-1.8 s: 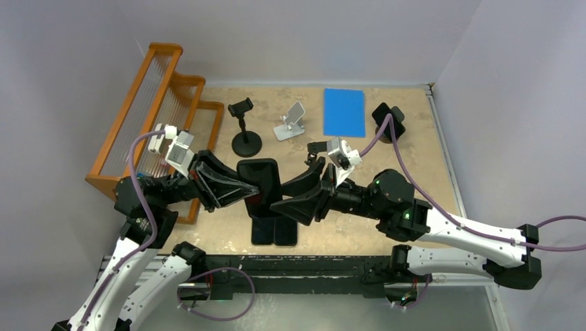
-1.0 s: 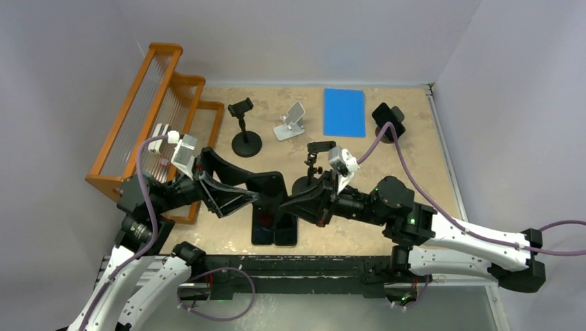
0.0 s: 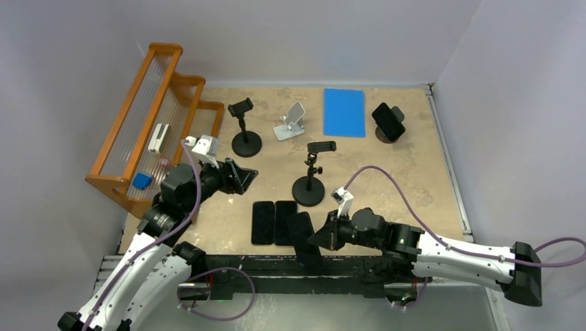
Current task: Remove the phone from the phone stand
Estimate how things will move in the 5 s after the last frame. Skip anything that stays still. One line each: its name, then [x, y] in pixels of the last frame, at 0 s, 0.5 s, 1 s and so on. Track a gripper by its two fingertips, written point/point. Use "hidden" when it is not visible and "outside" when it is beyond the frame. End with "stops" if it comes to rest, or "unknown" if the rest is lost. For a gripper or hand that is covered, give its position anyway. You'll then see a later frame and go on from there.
black smartphone: [305, 240] [309, 227] [312, 226] [313, 226] [314, 229] [312, 226] stops
robot's left gripper: [239, 165]/[256, 171] [243, 159]/[260, 164] [248, 156]/[265, 162] [247, 156]/[263, 162] [249, 158]/[265, 164] stops
robot's right gripper: [309, 238]/[310, 238] [313, 224]/[313, 224] [317, 226]/[318, 226] [318, 226]/[318, 226] [319, 231]/[319, 231] [316, 228]/[316, 228] [315, 221]/[315, 221] [315, 219]/[318, 221] [317, 214]/[324, 217] [321, 200]/[329, 202] [318, 166]/[335, 161]

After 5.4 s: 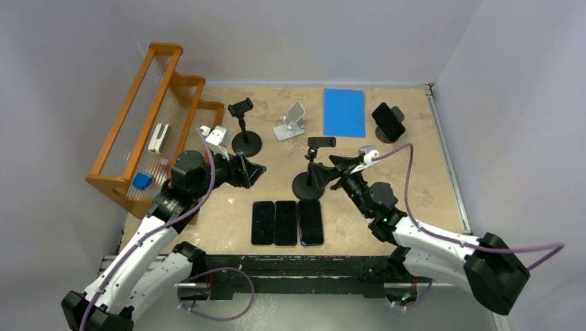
black clamp phone stand with round base: [312, 171] [312, 170] [312, 169] [309, 162] [296, 147] [284, 139] [278, 137] stops
robot's right gripper: [311, 162]/[329, 155] [307, 159]/[322, 154] [308, 154]/[312, 152] [309, 147]/[312, 147] [293, 131]/[296, 130] [279, 124]/[282, 123] [271, 122]/[274, 121] [260, 125]/[282, 115] [286, 143]/[312, 135] [320, 153]/[343, 150] [315, 122]/[339, 129]

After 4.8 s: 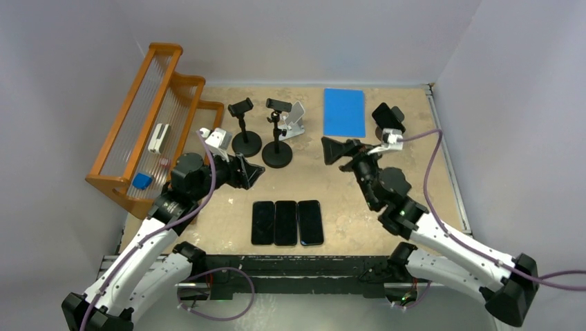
robot's left gripper: [248, 161]/[263, 167] [247, 159]/[263, 167] [251, 138]/[268, 148] [250, 149]/[266, 164] [254, 156]/[269, 173] [255, 157]/[270, 174] stops
robot's right gripper: [323, 137]/[346, 139] [317, 124]/[340, 132] [353, 107]/[373, 120] [390, 105]/[402, 123] [404, 115]/[416, 131] [403, 119]/[416, 134] [402, 122]/[413, 134] [398, 123]/[408, 132] [397, 123]/[407, 132] [396, 125]/[404, 131] [396, 127]/[401, 131]

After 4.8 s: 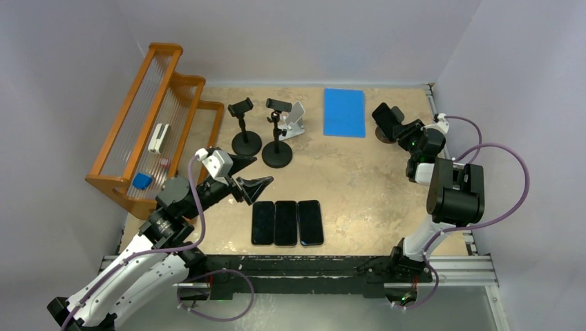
black smartphone: [388, 122] [389, 121] [390, 121] [390, 122] [390, 122] [389, 122] [386, 113] [371, 112] [354, 124] [336, 150] [324, 166]
robot's left gripper: [258, 158]/[273, 176] [259, 158]/[273, 177] [260, 159]/[274, 178] [260, 159]/[274, 178] [260, 159]/[274, 178] [260, 160]/[274, 179] [260, 160]/[274, 179] [258, 158]/[273, 176] [259, 157]/[274, 174] [263, 160]/[278, 175] [273, 179]/[285, 185]
robot's right gripper: [396, 126]/[401, 131] [396, 127]/[399, 129] [396, 127]/[398, 128] [397, 125]/[398, 126] [397, 125]/[398, 126] [398, 125]/[399, 126] [397, 121]/[398, 121] [379, 117]/[380, 118] [367, 133]/[368, 133] [351, 160]/[351, 160] [339, 175]/[339, 175]

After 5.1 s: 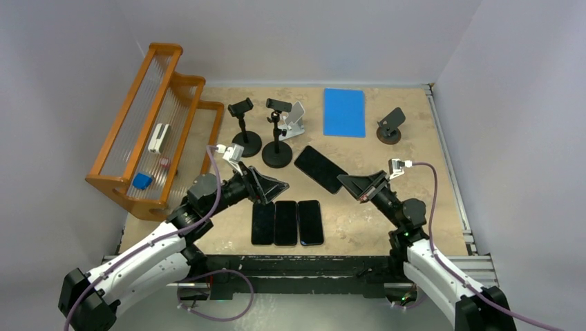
black smartphone: [321, 169] [316, 172] [311, 174] [307, 176] [306, 176] [305, 176] [304, 178] [302, 180] [299, 186] [291, 206] [291, 220]
robot's left gripper: [277, 179]/[288, 184] [287, 176]/[294, 177] [291, 171]/[295, 173] [292, 172]/[295, 173] [294, 172]/[295, 173] [294, 171]/[295, 172] [294, 172]/[294, 172] [293, 175]/[293, 175] [289, 182]/[289, 182] [285, 200]/[286, 201] [285, 215]/[285, 216]
robot's right gripper: [338, 176]/[338, 176] [333, 178]/[333, 179] [327, 181]/[327, 181] [325, 181]/[325, 181] [323, 182]/[323, 182] [322, 182]/[322, 182] [323, 181]/[321, 182] [324, 180]/[321, 182] [322, 180]/[321, 182] [313, 171]/[317, 166] [309, 203]/[309, 190]

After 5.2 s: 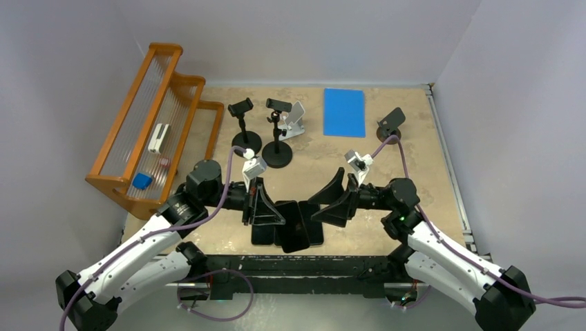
black smartphone: [291, 226] [295, 221] [295, 218] [296, 216] [296, 215] [297, 214] [308, 200] [321, 187] [331, 191] [332, 195] [332, 197]
robot's left gripper: [286, 218]/[286, 220] [291, 213]/[291, 214] [292, 209]/[292, 211] [294, 207]/[294, 209] [294, 207]/[294, 208] [293, 201]/[293, 211] [273, 179]/[284, 193] [269, 183]/[285, 188] [274, 181]/[290, 190] stops
robot's right gripper: [311, 216]/[308, 201] [307, 222]/[303, 209] [301, 217]/[299, 209] [299, 217]/[297, 209] [298, 214]/[297, 212] [299, 212]/[299, 212] [306, 185]/[306, 185] [322, 184]/[323, 184] [331, 191]/[331, 191] [333, 190]/[334, 190] [332, 197]/[333, 197]

